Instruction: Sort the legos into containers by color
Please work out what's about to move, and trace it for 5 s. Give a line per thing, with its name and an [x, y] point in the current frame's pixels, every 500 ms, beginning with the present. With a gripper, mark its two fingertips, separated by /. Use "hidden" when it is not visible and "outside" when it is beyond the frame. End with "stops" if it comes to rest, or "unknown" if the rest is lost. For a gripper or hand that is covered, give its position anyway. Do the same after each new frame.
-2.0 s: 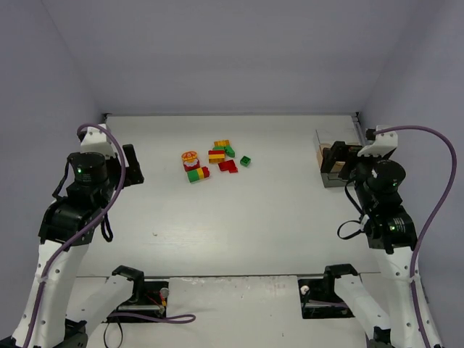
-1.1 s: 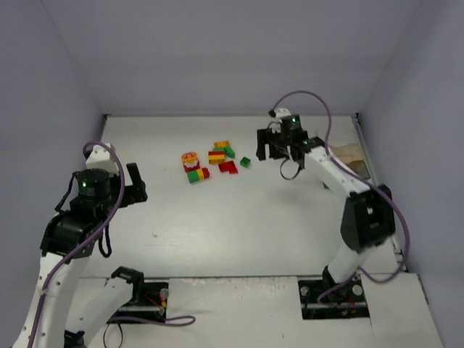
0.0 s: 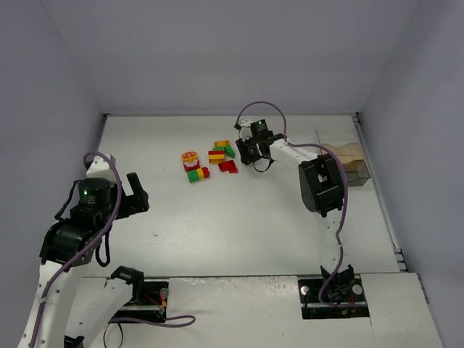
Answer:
robot's left gripper: [120, 201]/[148, 194] [125, 202]/[152, 195] [130, 198]/[157, 192] [133, 197]/[159, 192] [136, 196]/[161, 190] [134, 197]/[160, 191] [132, 202]/[158, 196] [133, 202]/[158, 196] [136, 197]/[162, 191] stops
robot's right gripper: [243, 159]/[247, 157] [300, 121]/[305, 120] [325, 129]/[331, 129] [319, 133]/[327, 133] [310, 121]/[320, 120] [232, 143]/[241, 139] [227, 149]/[233, 146] [233, 147]/[235, 146] [329, 117]/[331, 118] [347, 133]/[349, 135] [340, 136]/[344, 139]

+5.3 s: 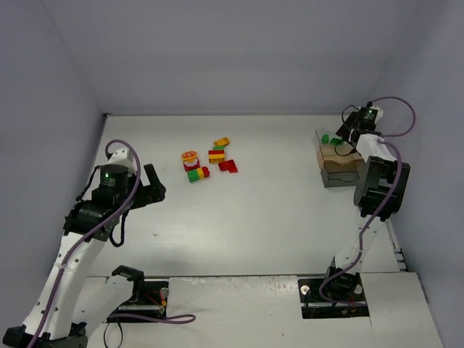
small red brick: [233, 170] [233, 170] [233, 170] hidden hidden hidden hidden [326, 162] [326, 162] [326, 162] hidden
long red brick: [227, 165] [227, 165] [227, 165] [227, 165] [227, 165] [227, 165] [227, 165] [227, 165] [227, 165] [228, 165] [242, 163]
robot's left gripper: [140, 196]/[165, 189] [143, 194]/[167, 187] [140, 197]/[164, 190] [139, 200]/[163, 194] [138, 201]/[163, 194] [141, 201]/[165, 195] [141, 200]/[165, 194] [142, 200]/[166, 193] [143, 198]/[167, 192] [141, 202]/[165, 195] [139, 205]/[163, 199]
robot's right gripper: [339, 132]/[345, 136] [261, 132]/[270, 130] [229, 174]/[240, 169] [231, 168]/[238, 166] [242, 171]/[247, 170] [316, 144]/[323, 144] [330, 147]/[336, 147] [324, 146]/[336, 147] [247, 150]/[266, 143] [214, 166]/[234, 159] [219, 164]/[231, 160]

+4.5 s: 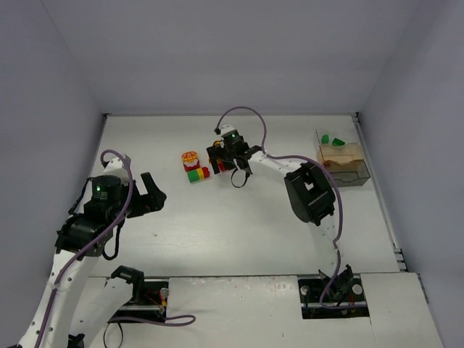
long red brick: [227, 165] [242, 163] [276, 157] [334, 147] [332, 154] stops
robot's left gripper: [141, 202]/[165, 195] [139, 205]/[163, 199] [141, 202]/[165, 196] [143, 198]/[167, 192] [143, 198]/[167, 192] [143, 198]/[167, 192] [146, 194]/[169, 190] [180, 144]/[197, 146] [214, 132]/[227, 137] [224, 140]/[234, 145] [222, 138]/[231, 143]
robot's right gripper: [214, 166]/[234, 159] [219, 164]/[231, 160] [278, 141]/[291, 138] [328, 143]/[342, 143] [324, 148]/[341, 148] [307, 139]/[322, 138] [249, 140]/[263, 139] [265, 157]/[279, 158] [274, 177]/[288, 177] [277, 183]/[292, 183] [277, 186]/[291, 185]

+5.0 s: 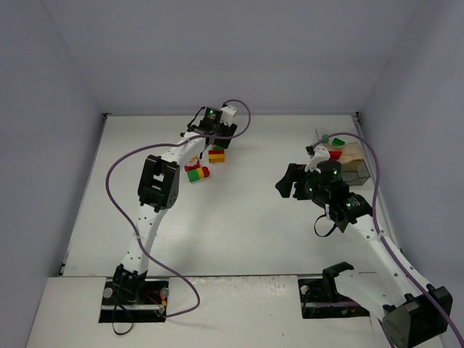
long yellow brick: hidden hidden hidden hidden [224, 132] [240, 138] [253, 155] [254, 157] [254, 159] [284, 159] [331, 162]
robot's left gripper: [222, 138]/[231, 143] [218, 130]/[230, 137] [214, 131]/[224, 136] [221, 139]/[226, 142] [223, 138]/[226, 140] [246, 143]/[249, 147] [248, 156]/[251, 161] [253, 160]/[256, 165] [254, 161]/[257, 167] [239, 159]/[254, 177] [177, 174]/[199, 180]
robot's right gripper: [277, 186]/[291, 185] [276, 187]/[290, 186] [275, 188]/[290, 187] [275, 190]/[290, 189] [274, 186]/[289, 185] [261, 158]/[274, 159] [259, 153]/[270, 154] [256, 155]/[266, 156] [257, 160]/[259, 160] [279, 154]/[281, 154] [338, 162]/[341, 163]

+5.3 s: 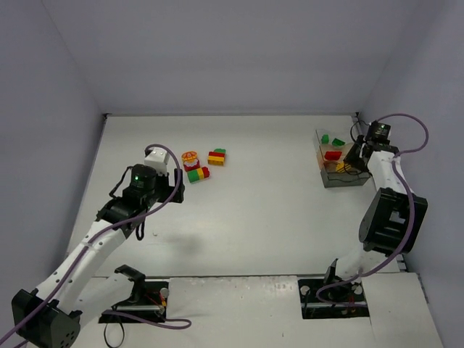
long yellow brick: [344, 167] [345, 174] [346, 176] [346, 176] hidden hidden hidden hidden hidden hidden [346, 176]
rounded red brick: [206, 172] [206, 172] [206, 172] [206, 172] [206, 172] [207, 171] [207, 170] [210, 169] [215, 167] [230, 176] [230, 176]
green and yellow brick stack: [196, 175] [196, 175] [196, 175] [196, 175] [196, 175] hidden [199, 177] [199, 177] hidden [225, 185] [224, 184]
robot's left gripper: [161, 184]/[184, 187] [161, 186]/[184, 188] [169, 183]/[191, 183] [185, 170]/[202, 177] [193, 172]/[204, 177] [197, 178]/[207, 182] [203, 173]/[207, 175] [201, 175]/[209, 179] [207, 176]/[210, 178] [228, 178]/[231, 183] [227, 182]/[230, 187]
robot's right gripper: [345, 162]/[348, 163] [342, 165]/[352, 171] [337, 144]/[351, 151] [318, 156]/[332, 161] [313, 163]/[327, 167] [311, 165]/[324, 169] [307, 166]/[320, 170] [304, 166]/[317, 170] [293, 169]/[308, 173] [251, 168]/[264, 170] [228, 178]/[240, 178]

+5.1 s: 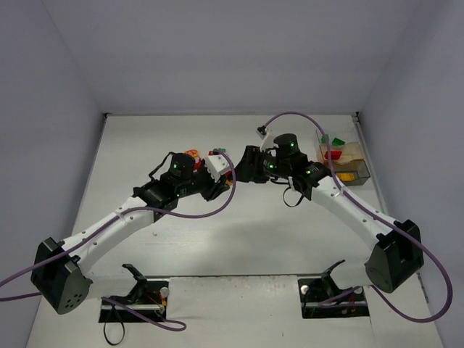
rounded red brick: [230, 175] [230, 178] [260, 166] [313, 154] [344, 154] [346, 153] [345, 157] hidden [345, 158] stops
green and yellow brick stack: [224, 184] [223, 187] [222, 190] [220, 193] [219, 193] [219, 195] [221, 196] [222, 192] stops
robot's left gripper: [226, 181]/[229, 186] [225, 184]/[228, 188] [222, 192]/[225, 197] [219, 190]/[222, 195] [218, 191]/[222, 195] [218, 193]/[221, 198] [219, 194]/[222, 199] [223, 189]/[226, 194] stops
robot's right gripper: [229, 178]/[237, 178] [229, 179]/[233, 179] [249, 164]/[253, 165] [323, 151]/[329, 153] [350, 151]/[355, 154] [350, 146]/[355, 149] [345, 144]/[356, 150] [277, 140]/[289, 143] [228, 179]/[239, 179] [221, 188]/[232, 187] [221, 187]/[225, 187]

